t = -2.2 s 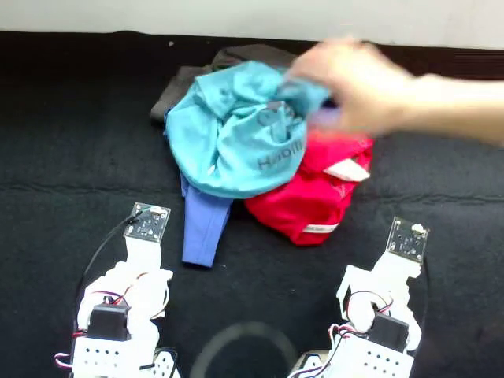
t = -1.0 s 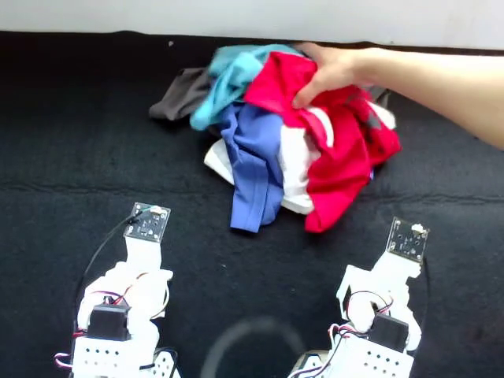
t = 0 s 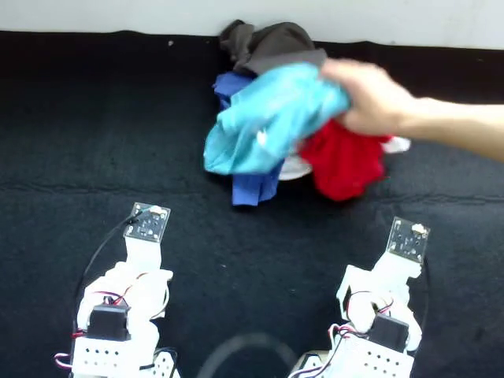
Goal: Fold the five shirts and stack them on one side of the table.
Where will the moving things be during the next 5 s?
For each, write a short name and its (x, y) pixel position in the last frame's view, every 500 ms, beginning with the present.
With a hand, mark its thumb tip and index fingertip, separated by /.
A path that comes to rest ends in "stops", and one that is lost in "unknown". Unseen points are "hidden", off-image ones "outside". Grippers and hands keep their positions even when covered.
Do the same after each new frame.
turquoise shirt: (271, 115) (263, 76) (290, 153) stops
blue shirt: (252, 134) (235, 113) (238, 93) stops
red shirt: (340, 150) (326, 117) (331, 123) stops
white shirt: (295, 142) (262, 134) (283, 129) stops
dark grey shirt: (277, 65) hidden (288, 68) stops
human hand: (335, 118)/(320, 74) (378, 103)/(361, 52) (498, 194)/(468, 165) outside outside outside outside outside outside outside outside

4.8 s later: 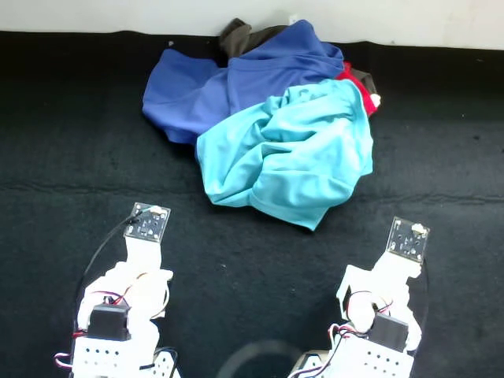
turquoise shirt: (290, 153) (290, 153) (290, 153) (290, 153) (290, 153) (290, 153) (290, 153) (290, 153) (289, 153) (287, 154) (280, 124)
blue shirt: (238, 93) (238, 93) (238, 93) (238, 93) (238, 93) (238, 93) (238, 93) (238, 93) (238, 93) (238, 93) (232, 114)
red shirt: (331, 123) (331, 123) (331, 123) (331, 123) (331, 123) (331, 123) (331, 123) (331, 123) (331, 123) (331, 126) (330, 152)
white shirt: (283, 129) (283, 129) (283, 129) (283, 129) (283, 129) (283, 129) (283, 129) (283, 129) (283, 129) hidden (286, 141)
human hand: outside outside outside outside outside outside outside outside outside (315, 143)/(261, 63) (306, 91)/(288, 54)

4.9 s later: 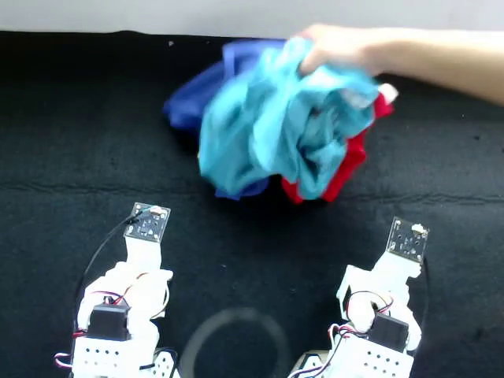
turquoise shirt: (283, 120) (264, 143) (224, 112) (243, 146) stops
blue shirt: (233, 109) (230, 135) (194, 161) (191, 167) stops
red shirt: (331, 142) (326, 192) (283, 178) (290, 205) stops
white shirt: (288, 134) (276, 170) (232, 175) (233, 202) stops
dark grey shirt: hidden (324, 142) (282, 180) (276, 184) stops
human hand: (302, 71)/(293, 41) (318, 173)/(267, 109) (283, 130)/(254, 79) outside outside outside outside outside outside outside outside

